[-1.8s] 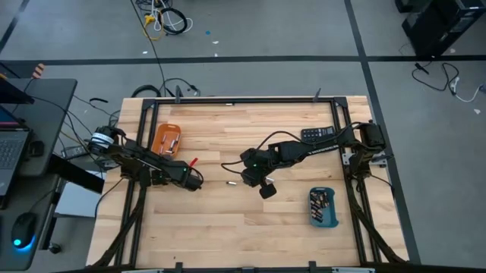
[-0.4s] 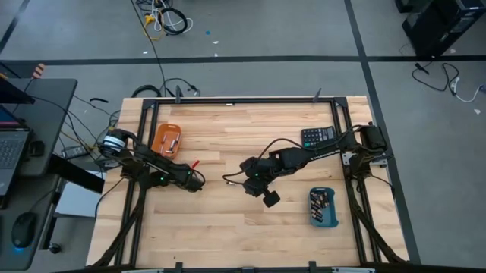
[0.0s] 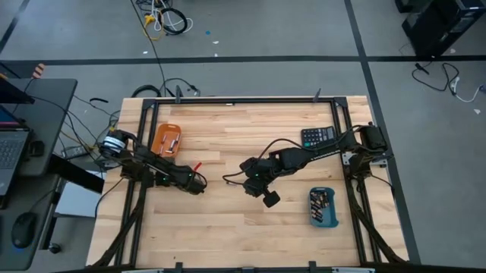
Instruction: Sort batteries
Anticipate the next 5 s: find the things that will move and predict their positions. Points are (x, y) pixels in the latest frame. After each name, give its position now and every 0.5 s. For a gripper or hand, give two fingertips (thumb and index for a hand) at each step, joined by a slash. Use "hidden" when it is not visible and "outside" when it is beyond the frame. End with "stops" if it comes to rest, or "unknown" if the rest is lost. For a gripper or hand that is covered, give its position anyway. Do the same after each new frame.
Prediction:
robot's left gripper: (161, 178)/(163, 178) (176, 181)/(178, 182) (179, 181)/(182, 182) (179, 178)/(185, 180) (182, 180)/(186, 182) (191, 184)/(193, 185) (193, 181)/(196, 182) (209, 173)/(213, 177) (201, 166)/(204, 169) (204, 179)/(207, 179) (195, 181)/(197, 181)
robot's right gripper: (247, 194)/(247, 194) (247, 193)/(247, 193) (246, 190)/(246, 190) (245, 190)/(245, 190) (245, 190)/(245, 190) (245, 188)/(245, 188) (246, 185)/(246, 185) (253, 184)/(253, 184) (256, 179)/(256, 179) stops

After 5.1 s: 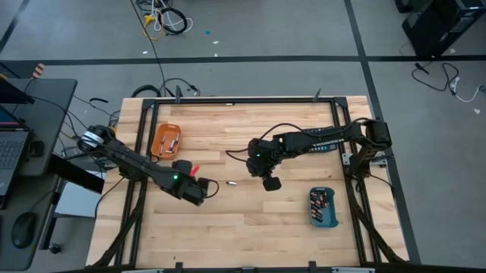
robot's left gripper: (189, 181)/(191, 181) (188, 182)/(194, 183) (188, 183)/(195, 185) (193, 185)/(193, 185) (191, 183)/(191, 183) (174, 149)/(174, 149) (166, 143)/(166, 143) (162, 143)/(162, 143) (165, 142)/(165, 142) (163, 139)/(166, 140) (162, 136)/(167, 138)
robot's right gripper: (253, 178)/(253, 178) (253, 178)/(253, 178) (253, 178)/(253, 178) (253, 178)/(253, 178) (253, 178)/(253, 178) (254, 178)/(254, 178) (253, 178)/(253, 178) (255, 178)/(255, 178) (258, 158)/(258, 158) (255, 139)/(255, 139) (253, 139)/(253, 139)

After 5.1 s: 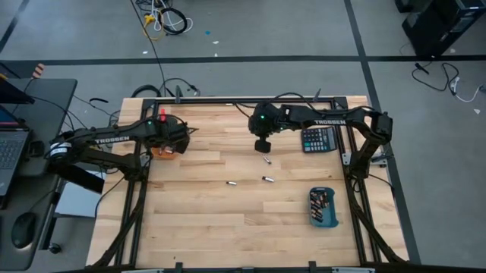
hand on the right: outside outside outside outside outside (245, 265)/(254, 264) (246, 262)/(254, 260) (248, 259)/(256, 256) stops
robot's left gripper: (166, 135)/(171, 137) (180, 110)/(185, 113) (173, 102)/(178, 105) stops
robot's right gripper: (252, 134)/(252, 134) (236, 102)/(236, 102) (224, 115)/(224, 115) (221, 103)/(221, 103) (222, 101)/(222, 101) (232, 101)/(232, 101) stops

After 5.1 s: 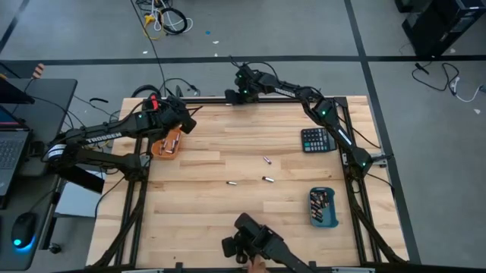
small silver battery: (230, 105) (230, 110) stops
robot's left gripper: (175, 102)/(180, 105) (175, 102)/(180, 105) (179, 106)/(184, 109) (205, 116)/(208, 121) (223, 111)/(224, 116) (226, 108)/(226, 109) (233, 113)/(233, 114) (227, 106)/(228, 111) (228, 107)/(229, 113) (230, 110)/(231, 115) (227, 112)/(227, 113)
robot's right gripper: (232, 105)/(232, 105) (228, 108)/(228, 108) (237, 110)/(237, 110) (234, 107)/(234, 107) (248, 90)/(248, 90) (259, 90)/(259, 90) (256, 108)/(256, 108) (257, 116)/(257, 116) stops

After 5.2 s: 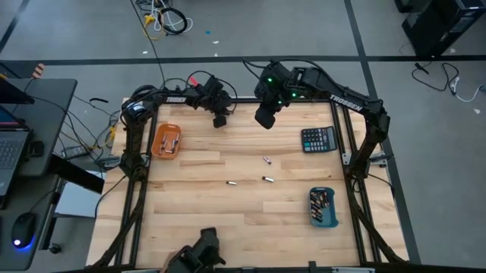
robot's left gripper: (226, 113)/(226, 113) (223, 112)/(223, 112) (212, 118)/(212, 118) (173, 135)/(173, 135) (173, 137)/(173, 137) (173, 136)/(173, 136) (167, 146)/(167, 146) (167, 154)/(167, 154) (168, 154)/(168, 154) (164, 159)/(164, 159) (170, 159)/(170, 159)
robot's right gripper: (256, 114)/(256, 114) (257, 114)/(257, 114) (262, 125)/(262, 125) (258, 134)/(259, 134) (257, 135)/(257, 135) (257, 135)/(257, 135) (247, 129)/(247, 129) (237, 120)/(237, 120) stops

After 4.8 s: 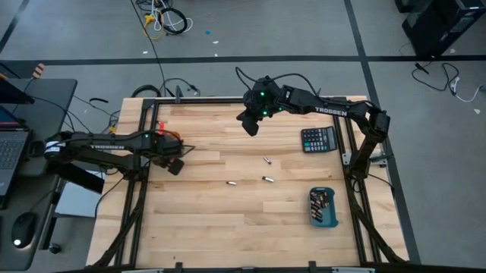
orange plastic tray: (166, 148) (166, 149) (166, 149) (166, 149) (166, 149) (166, 149) (166, 150) (169, 154) (172, 158) (176, 163) (177, 162)
small silver battery: hidden hidden hidden (173, 152) (173, 152) (173, 152) (173, 153) (172, 156) (176, 164) (181, 170) (182, 171)
silver and purple battery: hidden hidden hidden (165, 154) (165, 154) (165, 154) (165, 154) (168, 158) (173, 163) (179, 168) (180, 169)
robot's left gripper: (166, 162)/(166, 162) (177, 149)/(177, 149) (173, 131)/(173, 131) (157, 119)/(157, 119) (145, 132)/(145, 132) (152, 132)/(152, 132) (154, 135)/(154, 135) (158, 139)/(158, 139) (164, 142)/(164, 142) (170, 140)/(170, 140) (160, 123)/(160, 123)
robot's right gripper: (237, 120)/(237, 120) (234, 106)/(234, 106) (215, 88)/(215, 88) (202, 91)/(202, 91) (207, 92)/(207, 92) (207, 94)/(207, 94) (208, 100)/(208, 100) (208, 100)/(208, 100) (208, 100)/(208, 100) (209, 101)/(209, 101) (213, 105)/(213, 105)

